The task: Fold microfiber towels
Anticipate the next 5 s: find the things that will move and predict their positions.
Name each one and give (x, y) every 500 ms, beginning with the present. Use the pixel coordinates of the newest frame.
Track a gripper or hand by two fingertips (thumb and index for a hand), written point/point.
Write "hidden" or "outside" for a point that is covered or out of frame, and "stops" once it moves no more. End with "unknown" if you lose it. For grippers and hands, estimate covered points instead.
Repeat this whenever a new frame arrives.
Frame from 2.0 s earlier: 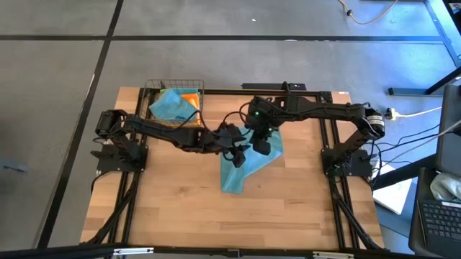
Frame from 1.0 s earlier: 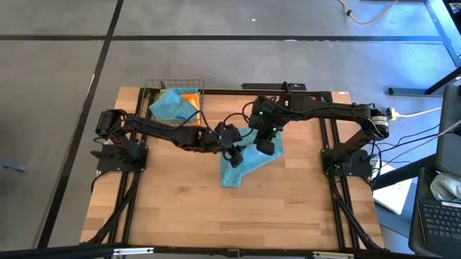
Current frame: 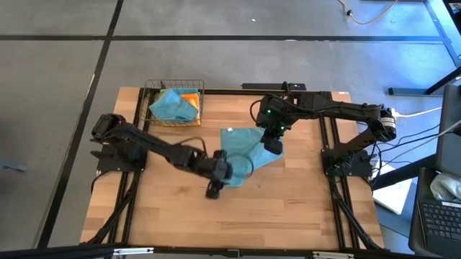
robot's left gripper: (231, 175)/(230, 183) (227, 190)/(224, 197) (237, 180)/(233, 186) (238, 177)/(234, 184) (234, 181)/(233, 181) (242, 182)/(242, 182) (242, 178)/(240, 183) (241, 176)/(240, 181) (239, 181)/(239, 181) (237, 175)/(237, 175) (234, 164)/(234, 164)

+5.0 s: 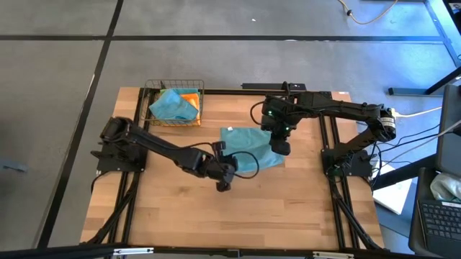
robot's left gripper: (234, 164)/(234, 164) (231, 158)/(231, 158) (227, 143)/(227, 143) (229, 131)/(229, 131) (228, 130)/(228, 130) (220, 129)/(221, 132) (234, 143)/(234, 146) (227, 148)/(228, 151) (221, 154)/(222, 157) (218, 153)/(219, 155) (219, 166)/(218, 169)
robot's right gripper: (270, 145)/(270, 144) (278, 152)/(278, 151) (278, 146)/(278, 146) (274, 128)/(274, 127) (281, 133)/(281, 133) (279, 121)/(281, 116) (274, 129)/(276, 124) (273, 159)/(276, 155) (281, 171)/(283, 168) (274, 163)/(276, 159) (254, 161)/(255, 157)

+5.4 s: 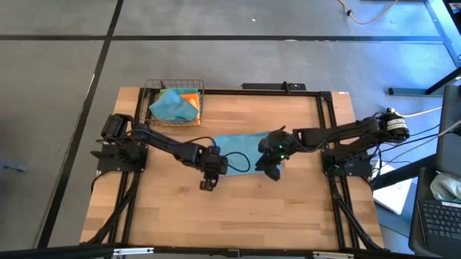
robot's left gripper: (219, 171)/(219, 174) (220, 176)/(219, 179) (221, 174)/(221, 177) (218, 176)/(218, 179) (227, 186)/(227, 187) (230, 187)/(230, 187) (222, 164)/(223, 164) (225, 169)/(225, 169) (230, 179)/(230, 179) (241, 181)/(242, 181) (241, 169)/(241, 169)
robot's right gripper: (255, 170)/(256, 166) (255, 174)/(255, 170) (252, 173)/(253, 168) (251, 170)/(252, 165) (250, 184)/(249, 176) (258, 186)/(259, 180) (265, 172)/(266, 171) (272, 164)/(272, 164) (275, 159)/(275, 159) (275, 146)/(276, 146) (261, 145)/(262, 145)

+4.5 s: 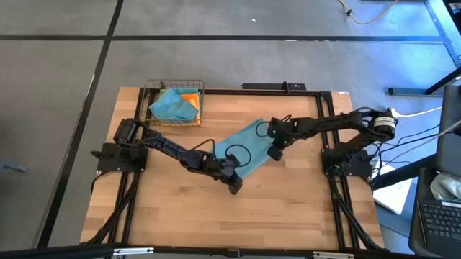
robot's left gripper: (241, 181)/(242, 181) (241, 169)/(241, 169) (221, 143)/(221, 144) (219, 143)/(219, 143) (217, 147)/(217, 147) (214, 147)/(214, 147) (210, 154)/(210, 154) (215, 164)/(215, 171) (218, 165)/(216, 173) (218, 162)/(217, 170) (222, 159)/(221, 167)
robot's right gripper: (275, 146)/(276, 146) (261, 145)/(262, 145) (245, 172)/(245, 170) (241, 186)/(238, 176) (237, 187)/(234, 177) (236, 182)/(236, 182) (240, 181)/(240, 181) (238, 172)/(238, 171) (239, 170)/(239, 170) stops

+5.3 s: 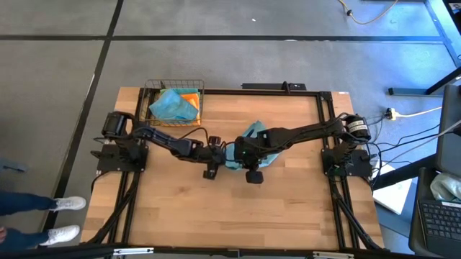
light blue microfiber towel: (252, 148) (253, 149) (249, 152) (249, 155) (249, 158) (248, 158) (248, 157) (249, 154) (249, 152) stops
robot's left gripper: (224, 155)/(223, 163) (233, 155)/(233, 155) (222, 180)/(222, 180) (233, 185)/(233, 185) (232, 159)/(232, 159) (225, 158)/(225, 158) (229, 155)/(229, 155) (229, 154)/(229, 154) (229, 149)/(229, 149) (227, 146)/(228, 149) (224, 142)/(225, 145)
robot's right gripper: (243, 169)/(243, 169) (252, 160)/(252, 160) (259, 175)/(260, 174) (270, 182)/(270, 182) (268, 151)/(268, 151) (258, 144)/(258, 143) (258, 144)/(259, 143) (258, 138)/(258, 138) (258, 135)/(258, 134) (258, 135)/(260, 129) (261, 135)/(264, 129)

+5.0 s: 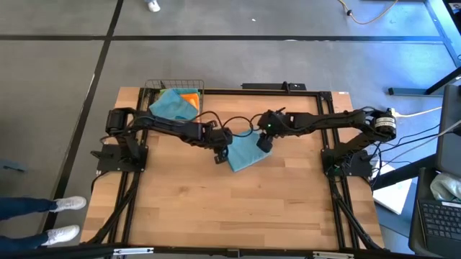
light blue microfiber towel: (246, 150) (246, 151) (248, 149) (248, 149) (247, 148) (245, 149) (240, 151) (236, 155) (235, 151) (236, 147) (232, 140)
hand on the left: outside outside (5, 221)/(8, 229) (7, 220)/(10, 227) (7, 220)/(10, 227) (22, 193)/(25, 199) (48, 145)/(50, 153) (70, 124)/(72, 131) (75, 122)/(77, 129) (76, 112)/(76, 120) (77, 109)/(74, 116)
hand on the right: outside outside outside outside (435, 2)/(437, 6) (459, 18)/(460, 24) outside outside outside outside outside
robot's left gripper: (224, 142)/(225, 145) (235, 151)/(235, 155) (230, 156)/(230, 159) (227, 158)/(228, 161) (219, 157)/(220, 160) (222, 139)/(223, 142) (221, 137)/(223, 139) (221, 134)/(223, 137) (220, 128)/(223, 134) (227, 117)/(227, 124) (232, 124)/(230, 130)
robot's right gripper: (261, 135)/(264, 129) (250, 146)/(251, 142) (249, 135)/(251, 131) (250, 129)/(251, 125) (259, 129)/(264, 126) (256, 146)/(263, 145) (252, 150)/(256, 148) (246, 153)/(246, 152) (240, 145)/(239, 144) (240, 141)/(240, 141) (238, 138)/(238, 137)

